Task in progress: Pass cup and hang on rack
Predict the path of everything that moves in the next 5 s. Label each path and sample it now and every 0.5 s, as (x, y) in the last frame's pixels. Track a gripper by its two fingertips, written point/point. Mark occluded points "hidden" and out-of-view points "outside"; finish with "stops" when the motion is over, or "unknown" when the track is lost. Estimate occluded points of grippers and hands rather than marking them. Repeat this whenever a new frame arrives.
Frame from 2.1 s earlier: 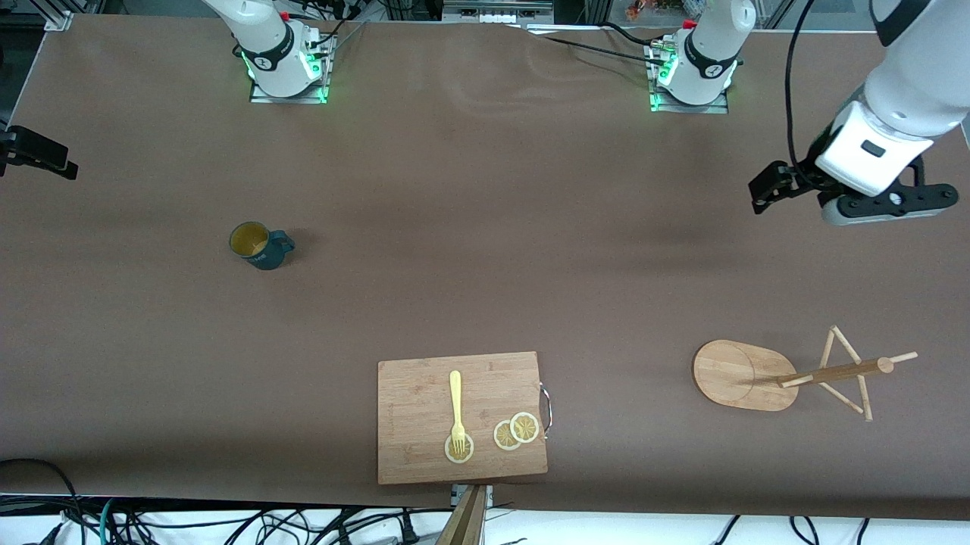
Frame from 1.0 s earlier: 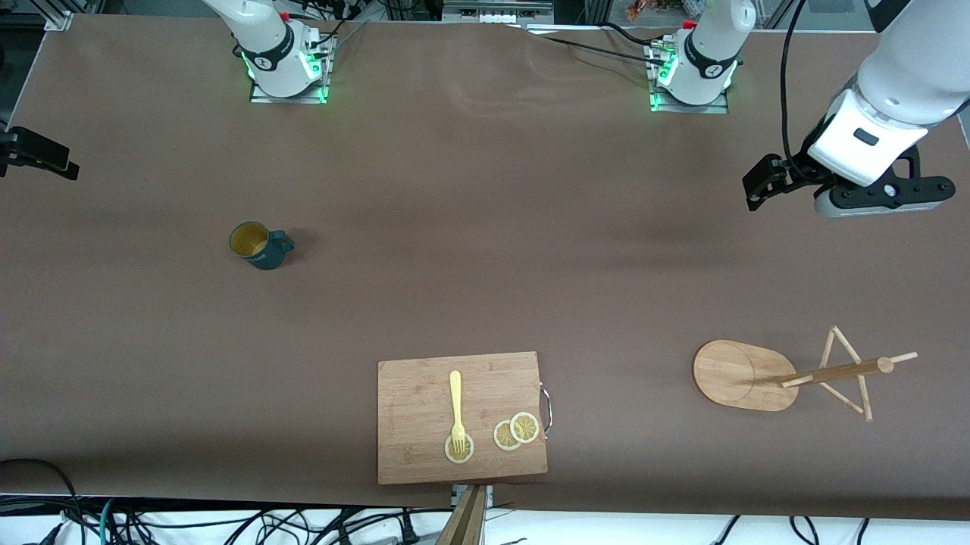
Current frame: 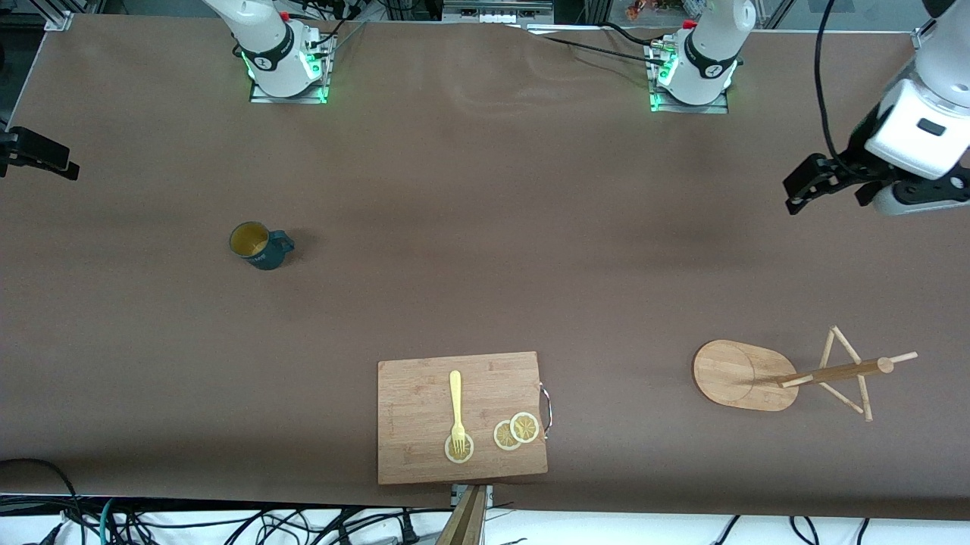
teal cup with yellow interior: (259, 245) (259, 245) (259, 245) (259, 245) (259, 245) (259, 245) (259, 245) (259, 245) (271, 253) (327, 268) (436, 260)
robot's left gripper: (791, 207)/(854, 199) (809, 194)/(871, 183) (814, 192)/(875, 179) (815, 201)/(876, 189) (808, 207)/(869, 195) (809, 208)/(870, 196) (813, 208)/(874, 196) (806, 194)/(866, 182) (781, 183)/(843, 173) (789, 177)/(849, 165) (779, 172)/(833, 166)
robot's right gripper: (7, 169)/(73, 173) (21, 177)/(85, 181) (54, 200)/(113, 203) (107, 229)/(160, 229) (152, 245)/(199, 245) (183, 250)/(226, 249) (201, 250)/(242, 248) (216, 250)/(243, 249) (239, 252)/(241, 252) (279, 267)/(281, 267) (414, 255)/(416, 255)

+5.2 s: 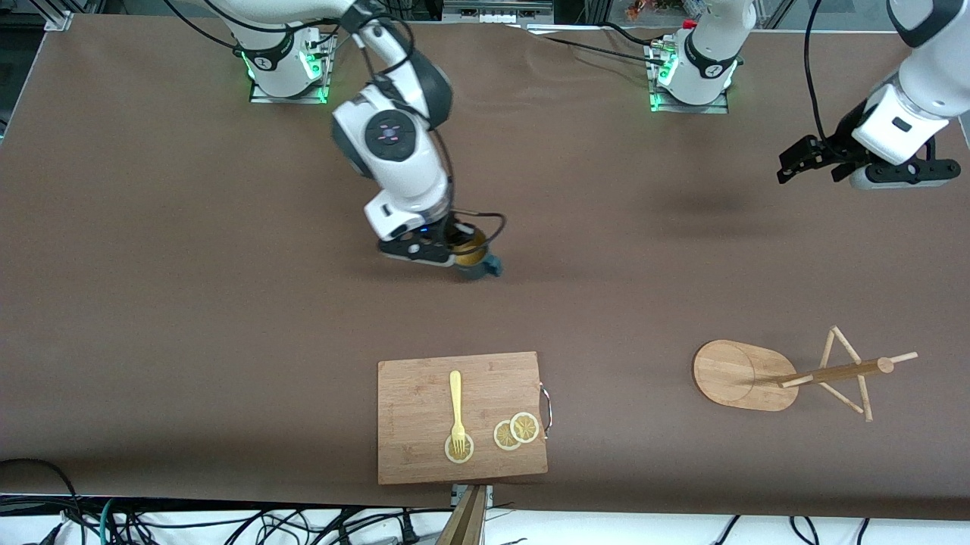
teal cup with yellow interior: (476, 254) (505, 240) (534, 226) (557, 215) (556, 213) (556, 213) (556, 213) (556, 213) (562, 218) (592, 225) (643, 229)
robot's left gripper: (781, 179)/(831, 178) (785, 184)/(822, 201) (762, 197)/(780, 228) (729, 194)/(734, 234) (670, 205)/(669, 246) (587, 205)/(584, 243) (576, 199)/(570, 236) (572, 202)/(567, 234) (571, 219)/(570, 227) (599, 236)/(599, 245) (656, 232)/(657, 241)
robot's right gripper: (449, 248)/(451, 248) (510, 235)/(512, 236) (536, 214)/(538, 214) (533, 213)/(542, 212) (505, 227)/(545, 224) (434, 255)/(481, 246) (350, 274)/(400, 262) (253, 270)/(307, 265) (132, 244)/(193, 244) (64, 206)/(128, 208) (15, 178)/(84, 183)

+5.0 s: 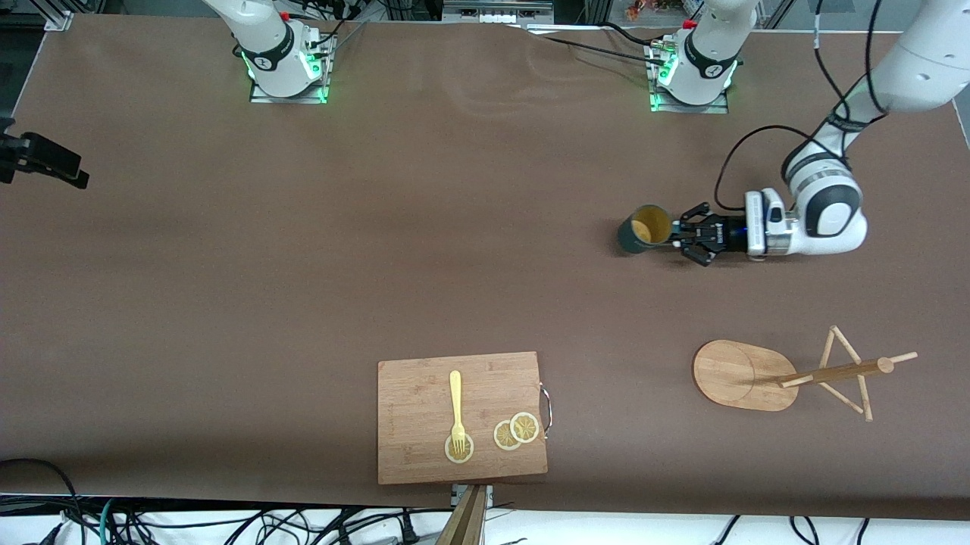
teal cup with yellow interior: (644, 229) (706, 230) (754, 237) (785, 252) (810, 268) (814, 284) (818, 294) (828, 306) (835, 318) (840, 329) (832, 335)
robot's left gripper: (658, 232)/(658, 241) (710, 227)/(711, 236) (769, 225)/(766, 235) (797, 235)/(791, 242) (827, 252)/(818, 257) (829, 266)/(820, 269) (835, 276)/(825, 278) (842, 285)/(831, 286) (848, 299)/(837, 299) (854, 306)/(843, 306) (855, 315)/(843, 315)
robot's right gripper: (14, 177)/(83, 183) (5, 162)/(75, 164) (10, 152)/(78, 150) stops

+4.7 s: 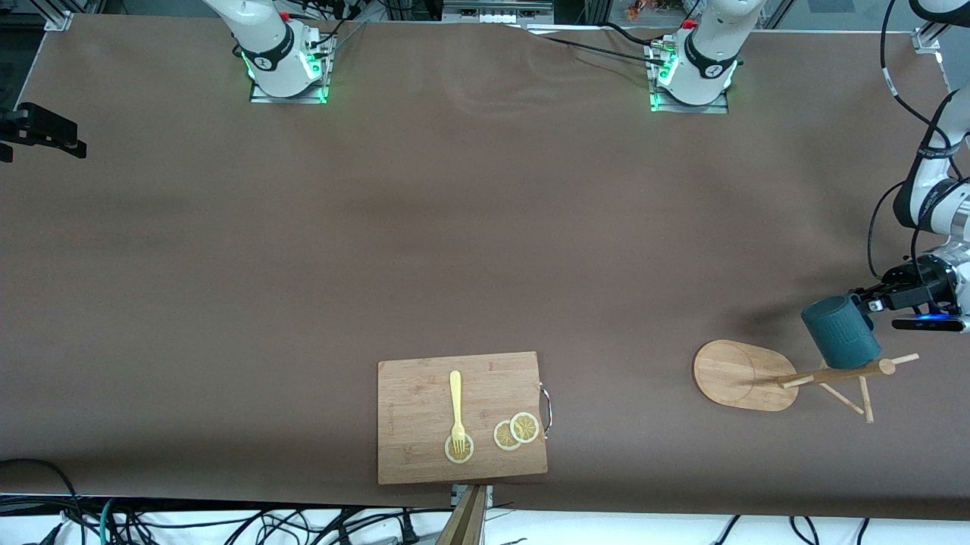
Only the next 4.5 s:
robot's left gripper: (855, 311)/(845, 311) (875, 319)/(849, 319) (892, 309)/(853, 311) (889, 284)/(869, 294) (900, 251)/(906, 276) (861, 205)/(889, 244) (819, 175)/(866, 213) (813, 148)/(870, 181) (815, 143)/(876, 157) (807, 150)/(869, 158)

